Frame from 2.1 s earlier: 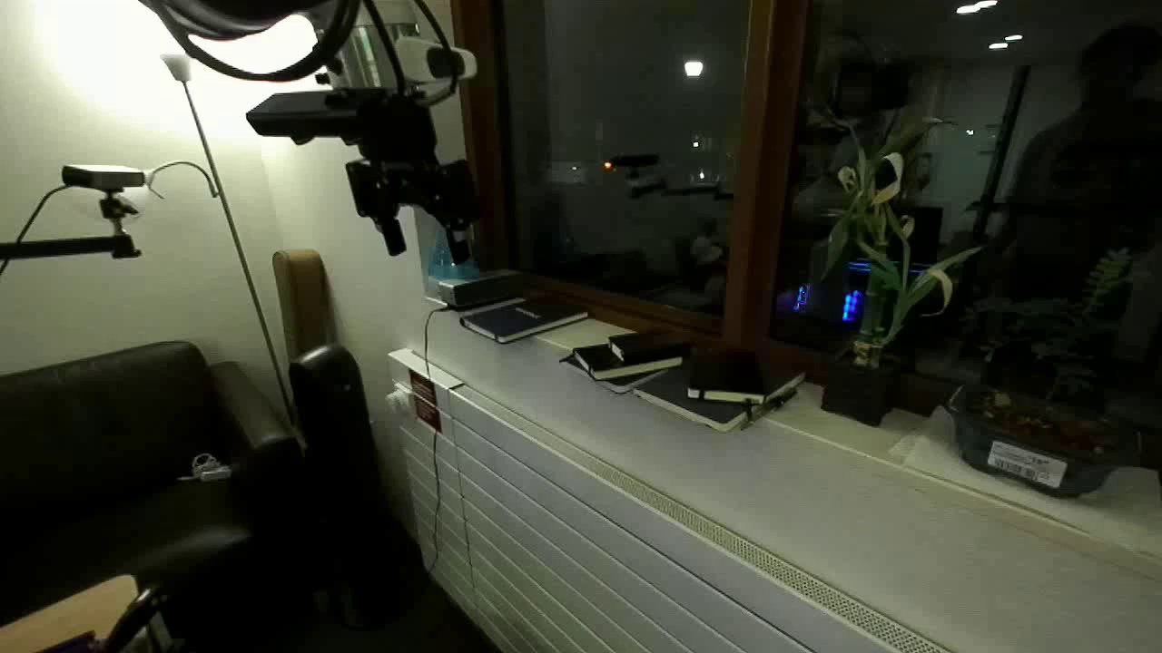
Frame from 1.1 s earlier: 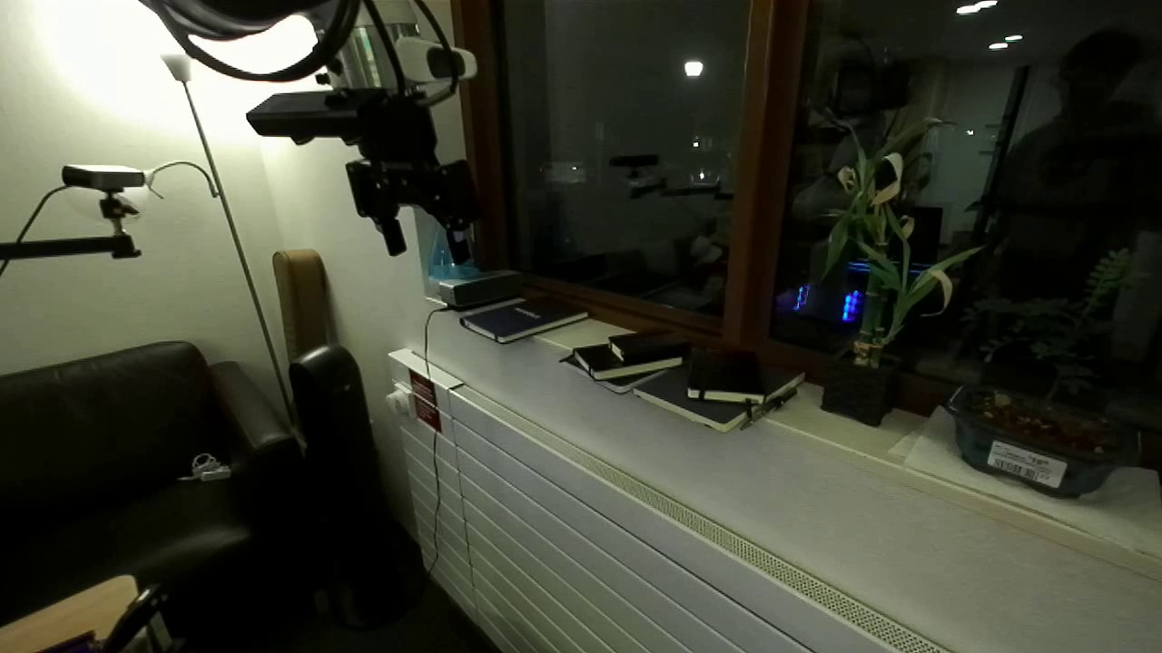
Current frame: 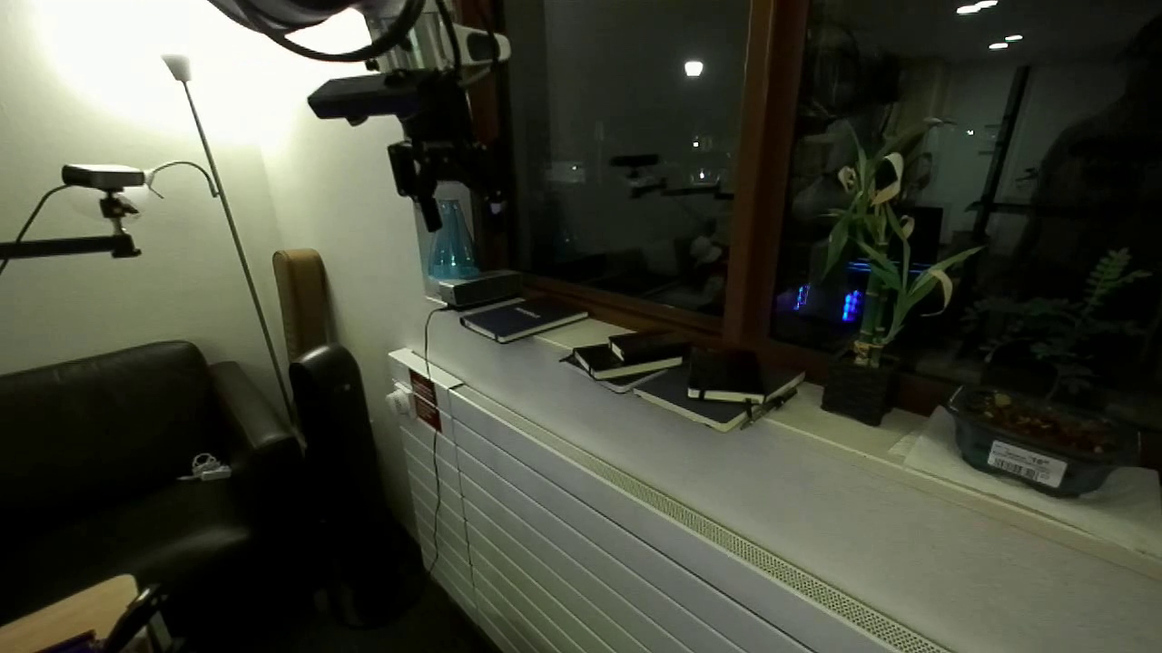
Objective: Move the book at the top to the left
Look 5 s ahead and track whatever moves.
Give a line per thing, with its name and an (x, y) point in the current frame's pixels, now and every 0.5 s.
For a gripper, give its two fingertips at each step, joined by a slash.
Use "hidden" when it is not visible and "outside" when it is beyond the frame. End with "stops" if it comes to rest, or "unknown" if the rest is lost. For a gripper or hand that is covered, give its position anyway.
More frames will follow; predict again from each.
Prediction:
gripper: (497, 234)/(440, 232) (565, 253)/(518, 249) (613, 270)/(575, 262) (642, 271)/(607, 262) (639, 299)/(603, 292) (652, 323)/(614, 320) (663, 327)/(630, 321) (658, 331)/(632, 320) (648, 338)/(625, 324) (642, 360)/(619, 344) (642, 359)/(619, 342)

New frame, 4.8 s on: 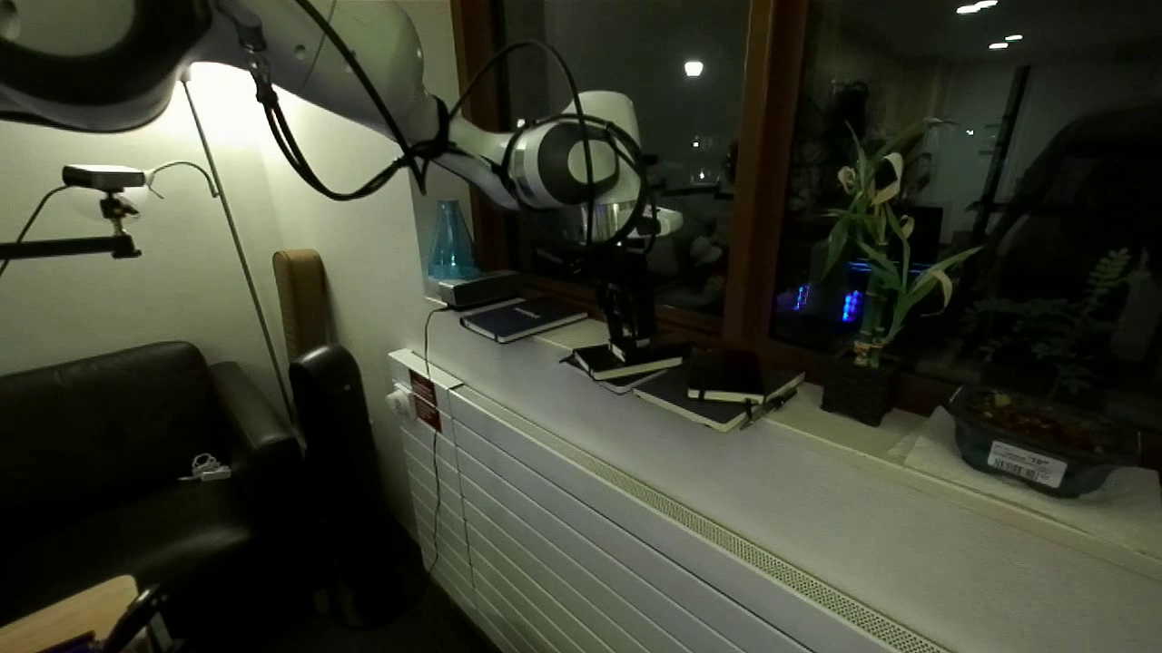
small black notebook: (650, 346) (642, 343) (641, 343) (641, 343) (641, 343) (641, 343) (641, 343) (638, 343) (624, 331) (580, 293) (539, 287)
gripper: (642, 362)/(620, 345) (639, 348)/(615, 331) (635, 345)/(613, 328) (632, 344)/(615, 325) (623, 340)/(614, 323) (623, 350)/(618, 333) (620, 359)/(616, 342) (619, 360)/(616, 346) (609, 350)/(603, 338) (572, 300)/(558, 293) (535, 285)/(514, 280)

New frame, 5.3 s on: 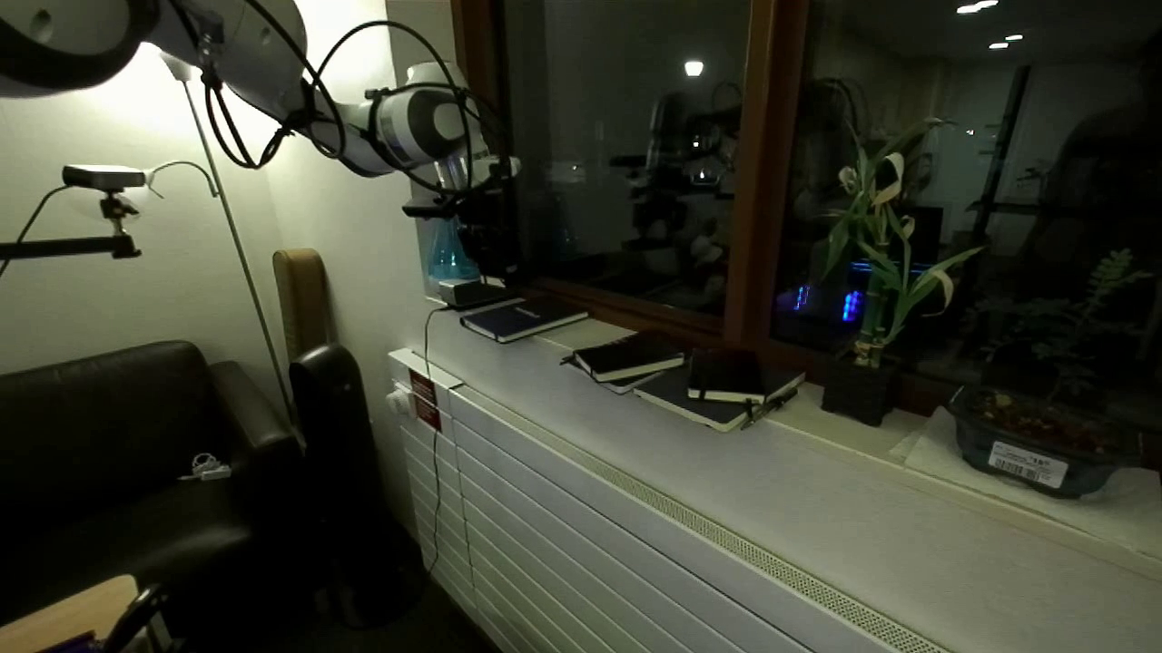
small black notebook: (512, 283) (497, 280) (487, 268) (474, 268) (479, 265) (493, 260) (497, 272) (499, 287) (490, 288) stops
gripper: (513, 285)/(492, 282) (497, 281)/(476, 277) (489, 272)/(468, 269) (470, 277)/(452, 274) (472, 266)/(457, 263) (489, 261)/(474, 258) (500, 285)/(486, 281) (497, 295)/(482, 292) stops

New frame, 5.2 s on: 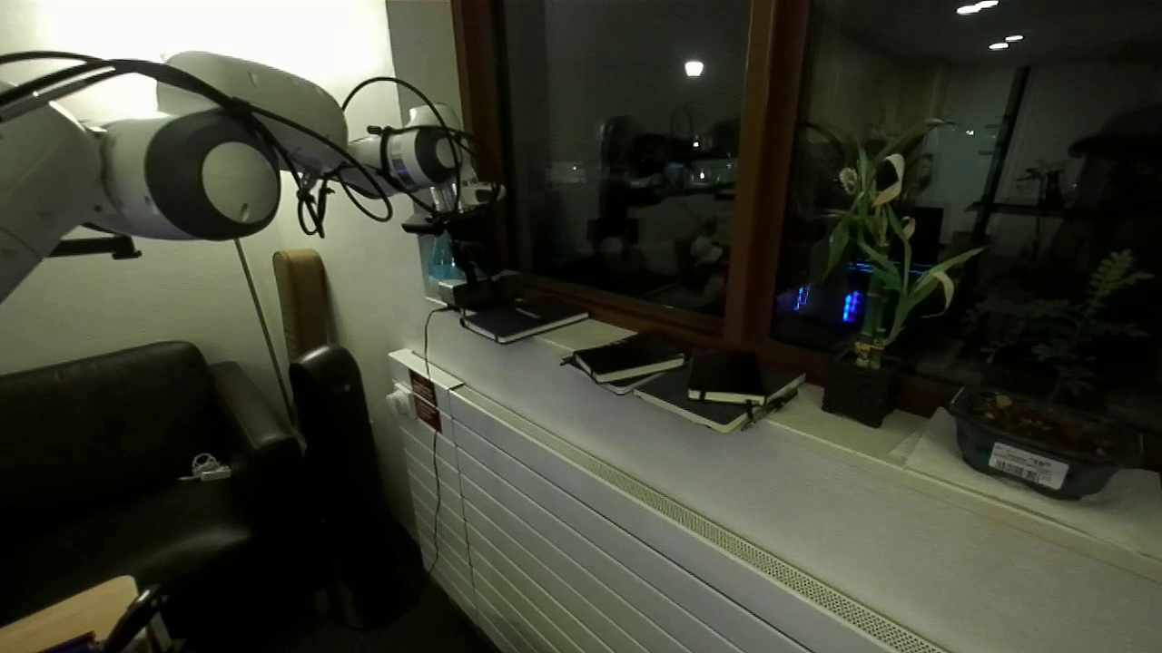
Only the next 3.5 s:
gripper: (498, 292)/(477, 288) (523, 258)/(499, 255) (526, 222)/(488, 220) (512, 205)/(467, 204) (529, 203)/(482, 208) (522, 221)/(477, 229) (475, 270)/(431, 275) (404, 348)/(360, 348)

